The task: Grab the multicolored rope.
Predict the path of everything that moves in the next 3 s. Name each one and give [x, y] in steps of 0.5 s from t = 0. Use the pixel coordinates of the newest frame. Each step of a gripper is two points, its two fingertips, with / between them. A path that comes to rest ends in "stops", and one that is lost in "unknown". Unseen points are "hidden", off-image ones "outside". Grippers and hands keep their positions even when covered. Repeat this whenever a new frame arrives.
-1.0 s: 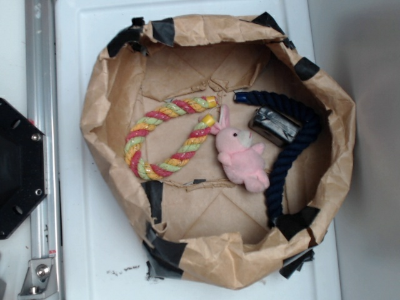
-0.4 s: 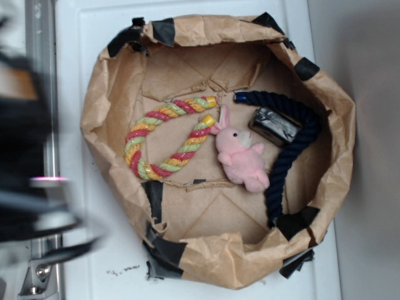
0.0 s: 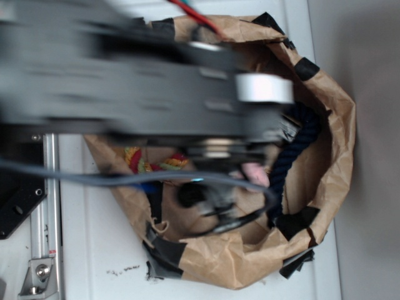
multicolored rope: [166, 137] [166, 137] [168, 137] [167, 136] [166, 135] [166, 132] [181, 126]
pink plush bunny: [241, 156] [240, 158] [242, 163] stops
robot's right gripper: [176, 134]/[197, 205] [195, 152]/[205, 205] [187, 163]/[191, 216] [183, 157]/[190, 209] [184, 162]/[186, 196] [178, 160]/[179, 182] [207, 151]/[207, 176]

